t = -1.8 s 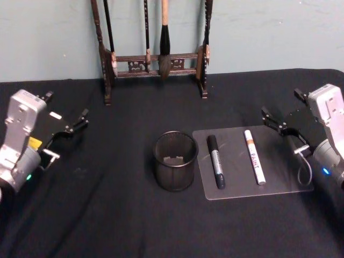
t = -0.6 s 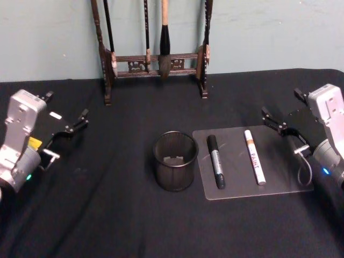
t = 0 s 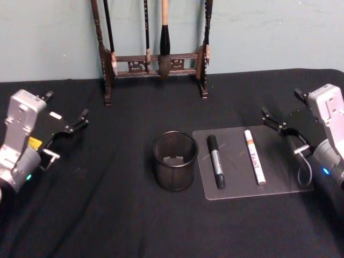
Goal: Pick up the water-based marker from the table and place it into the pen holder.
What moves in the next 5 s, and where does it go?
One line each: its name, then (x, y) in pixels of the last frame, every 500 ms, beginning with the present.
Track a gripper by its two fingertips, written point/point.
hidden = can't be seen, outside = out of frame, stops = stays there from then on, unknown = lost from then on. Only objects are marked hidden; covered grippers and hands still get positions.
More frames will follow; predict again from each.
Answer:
robot's right gripper: (266, 112)/(297, 95) (266, 112)/(297, 95) (258, 116)/(289, 100) (246, 124)/(276, 113) (242, 132)/(272, 123) (239, 142)/(268, 133) (238, 149)/(267, 139) (238, 152)/(267, 142) stops

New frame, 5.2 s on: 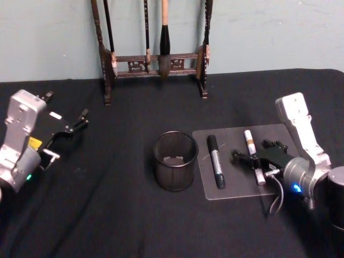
white paint marker: (255, 157) (255, 157) (255, 157) (254, 155) (253, 152) (245, 129) (228, 100) (193, 101) (172, 117) (166, 127) (166, 129)
robot's right gripper: (238, 155)/(266, 146) (238, 156)/(266, 146) (240, 155)/(263, 147) (246, 153)/(257, 149) (249, 152)/(255, 150) (243, 120)/(249, 117) (223, 92)/(229, 89) (186, 95)/(191, 91) (166, 114)/(170, 110) (160, 123)/(165, 119) (160, 125)/(165, 121)

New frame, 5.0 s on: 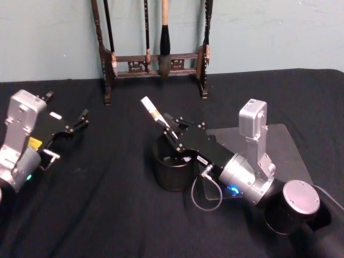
white paint marker: (166, 129) (170, 147) stops
robot's right gripper: (160, 125)/(165, 121) (155, 127)/(168, 116) (150, 132)/(173, 112) (182, 101)/(211, 83) (215, 119)/(244, 105) (206, 142)/(233, 130) (202, 152)/(228, 139) (201, 154)/(228, 140) (201, 156)/(227, 143) stops

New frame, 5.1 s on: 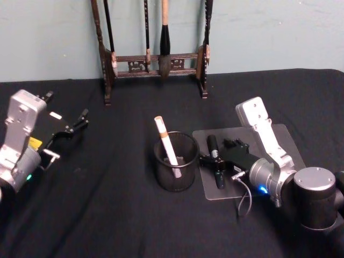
black marker: (216, 162) (216, 162) (217, 155) (219, 147) (215, 119) (191, 113) (176, 123) (170, 127) (170, 133) (177, 150) (177, 150)
robot's right gripper: (202, 157)/(226, 144) (207, 154)/(220, 147) (211, 152)/(217, 149) (211, 138)/(217, 135) (206, 107)/(213, 104) (181, 102)/(188, 97) (167, 113)/(173, 108) (161, 117)/(167, 111) (160, 119)/(166, 113) (153, 122)/(171, 107) (161, 107)/(188, 87)

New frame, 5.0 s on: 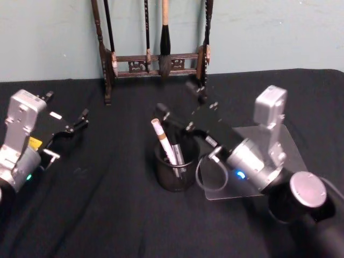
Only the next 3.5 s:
robot's right gripper: (161, 107)/(188, 87) (224, 94)/(256, 82) (238, 124)/(269, 111) stops

